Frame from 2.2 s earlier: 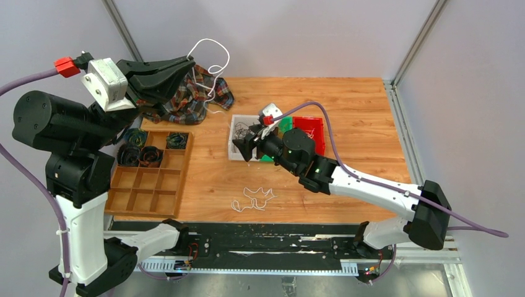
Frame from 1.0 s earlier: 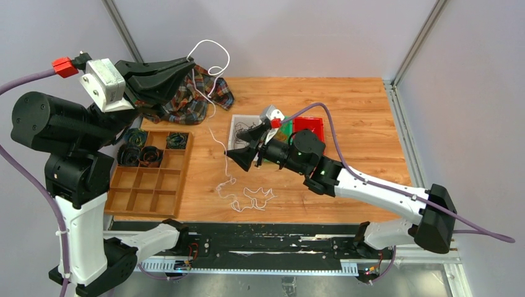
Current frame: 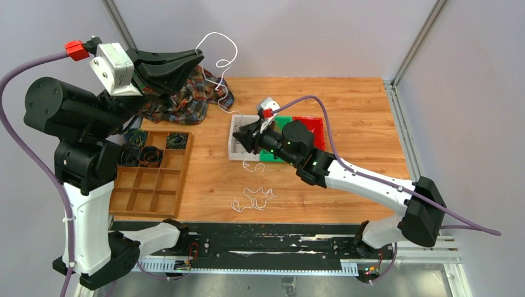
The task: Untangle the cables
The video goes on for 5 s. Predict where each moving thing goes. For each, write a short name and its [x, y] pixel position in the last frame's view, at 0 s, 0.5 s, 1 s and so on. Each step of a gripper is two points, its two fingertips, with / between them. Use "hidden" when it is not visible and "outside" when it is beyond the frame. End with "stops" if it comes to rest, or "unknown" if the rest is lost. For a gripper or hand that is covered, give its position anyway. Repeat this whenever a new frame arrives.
long white cable: [225, 89] [228, 81] [275, 94] [299, 97] [306, 103] [307, 109] [310, 116] [312, 127] [311, 135] [309, 138] [309, 140]
robot's left gripper: [202, 52]/[202, 52] [208, 50]/[208, 50] [276, 47]/[276, 47] [285, 52]/[286, 52] [290, 59]/[290, 59] [295, 65]/[296, 65] [312, 62]/[312, 62] [319, 90]/[319, 90] [310, 119]/[310, 119] [310, 135]/[310, 135] [306, 136]/[311, 145]
robot's right gripper: [234, 132]/[239, 128] [246, 126]/[256, 119] [261, 127]/[271, 119] [297, 100]/[298, 100] [317, 71]/[318, 71] [303, 103]/[309, 103] [314, 128]/[327, 131] [336, 139]/[347, 145] [342, 143]/[353, 152] [344, 144]/[354, 153] [341, 134]/[351, 142]

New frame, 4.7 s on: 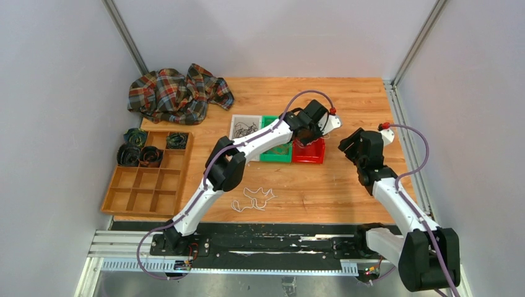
short white cable: [253, 199] [253, 199] [253, 199] [253, 199] [253, 199] [253, 199] [253, 199] [253, 199] [253, 199] [262, 186] [278, 159]
robot's left gripper: [308, 138]/[308, 139] [306, 123]/[316, 140] [260, 98]/[275, 114] [216, 124]/[232, 140] [208, 121]/[225, 137] [203, 124]/[221, 141] [203, 123]/[221, 140] [203, 123]/[220, 140] [203, 124]/[219, 143] [200, 127]/[216, 144] [192, 125]/[210, 141]
robot's right gripper: [343, 141]/[354, 150] [335, 124]/[346, 132] [323, 114]/[331, 117] [318, 109]/[321, 110] [318, 108]/[319, 108] [308, 121]/[309, 121] [308, 133]/[309, 133] [302, 110]/[316, 109] [289, 133]/[303, 128] [265, 190]/[281, 180] [273, 180]/[273, 180]

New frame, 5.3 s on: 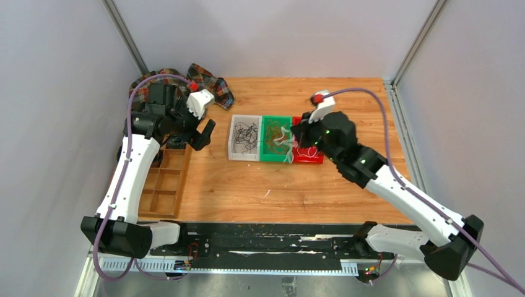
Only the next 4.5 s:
short white cable: [287, 144] [307, 129] [312, 127] [308, 139] stops
robot's left gripper: [192, 125]/[210, 141] [192, 125]/[210, 141] [192, 126]/[210, 142] [192, 127]/[210, 142] [192, 127]/[210, 143] [192, 121]/[210, 137] [192, 123]/[212, 135] [190, 150]/[210, 156] [187, 144]/[208, 149] [187, 142]/[209, 146]
robot's right gripper: [292, 127]/[292, 127] [318, 101]/[319, 101] [325, 96]/[325, 96] [312, 122]/[313, 122] [307, 136]/[308, 136] [303, 124]/[320, 125] [340, 117]/[364, 122] [381, 160]/[400, 173] [370, 157]/[389, 167] [352, 149]/[374, 152]

